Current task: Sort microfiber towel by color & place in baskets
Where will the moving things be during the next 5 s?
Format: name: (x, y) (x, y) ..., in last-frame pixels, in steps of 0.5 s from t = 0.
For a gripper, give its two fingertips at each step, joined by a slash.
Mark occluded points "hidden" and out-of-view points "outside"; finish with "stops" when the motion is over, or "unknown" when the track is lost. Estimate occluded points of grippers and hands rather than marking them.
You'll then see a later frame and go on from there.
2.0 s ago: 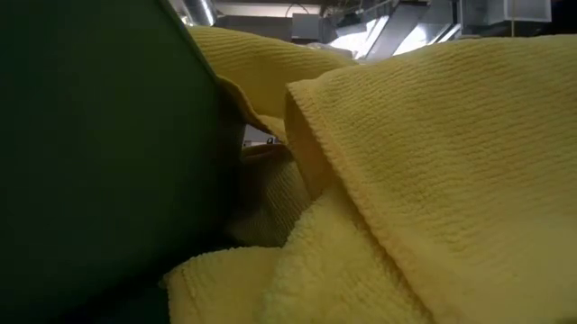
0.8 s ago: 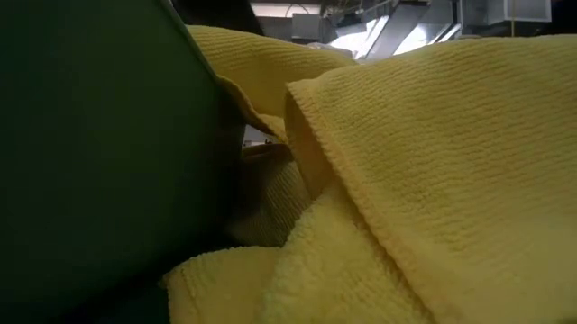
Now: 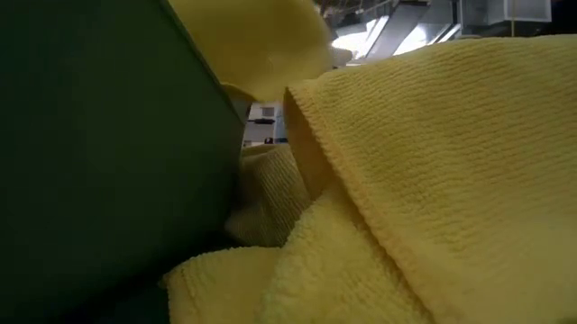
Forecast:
yellow microfiber towel: (248, 43) (172, 3) (170, 29) (164, 40) (158, 40) stops
left gripper: outside outside outside outside outside (185, 59)/(259, 61) (197, 87)/(265, 90) (215, 139)/(270, 138) (224, 163)/(264, 160) (230, 166)/(256, 164) (236, 169)/(248, 169)

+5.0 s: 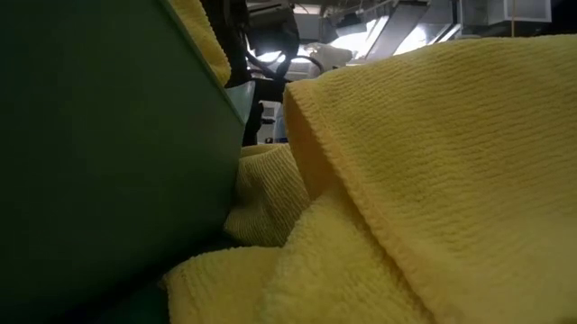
yellow microfiber towel: (158, 41) (158, 41) (158, 41) (158, 41) (158, 41) (158, 41) (157, 42) (156, 43) (141, 46) (126, 50) hidden
yellow microfiber towel: hidden hidden (277, 113) (275, 67) hidden hidden hidden (225, 56) (221, 72) (215, 91) (210, 98)
left gripper: (236, 169)/(248, 169) (250, 139)/(259, 139) (274, 63)/(283, 63) outside outside outside outside outside outside outside outside

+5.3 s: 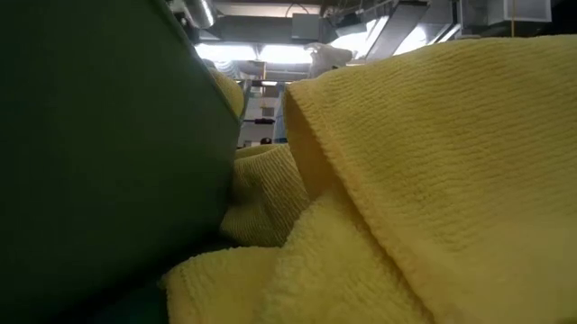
yellow microfiber towel: (415, 198) (415, 198) (415, 198) (415, 198) (415, 198) (433, 191) (419, 125) (397, 45) (374, 9) (383, 5) (356, 5)

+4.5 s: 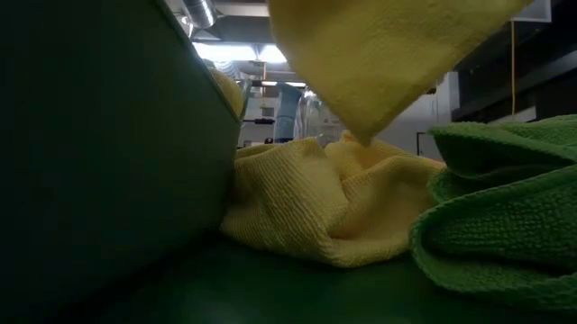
yellow microfiber towel: (383, 5) (356, 5) hidden hidden hidden hidden hidden hidden hidden (153, 18) hidden
right gripper: outside outside outside outside outside outside outside (460, 103)/(509, 99) (451, 176)/(496, 180) (455, 189)/(500, 193) (455, 189)/(500, 193)

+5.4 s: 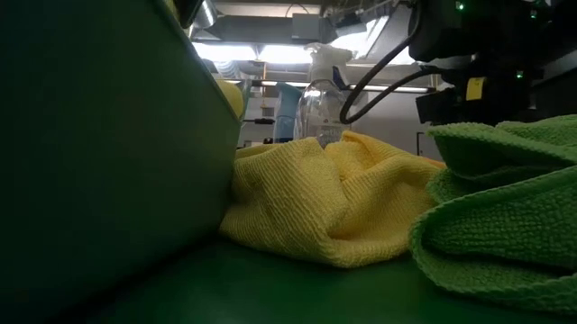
yellow microfiber towel: (135, 50) hidden hidden (144, 59) (153, 40) (158, 37) (164, 34) stops
left gripper: (149, 50)/(171, 50) (149, 58)/(169, 58) (149, 67)/(167, 67) (158, 54)/(180, 54) (162, 31)/(185, 34) outside outside outside outside outside outside
right gripper: (455, 189)/(500, 193) (451, 189)/(494, 193) (446, 189)/(487, 193) (419, 184)/(446, 189) (388, 171)/(401, 176) (386, 170)/(398, 174) (384, 169)/(394, 172) (380, 163)/(389, 167) (366, 145)/(376, 149) (372, 151)/(381, 154) (385, 166)/(395, 169)

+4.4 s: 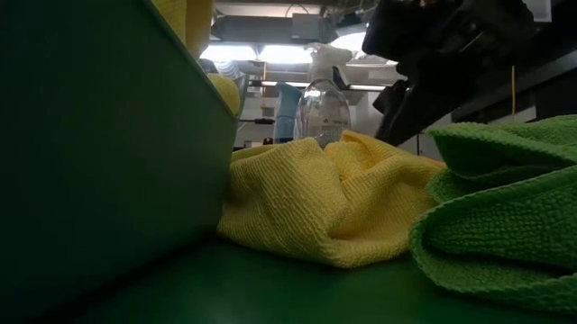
light green microfiber towel: (500, 162) (495, 163) (489, 165) (449, 133) (392, 84) (362, 57) (359, 56) (352, 55) (344, 46) (267, 9) hidden
right gripper: (370, 148)/(379, 151) (383, 163)/(393, 166) (396, 178)/(406, 181) (397, 117)/(409, 120) (393, 50)/(406, 52) outside outside outside outside outside outside

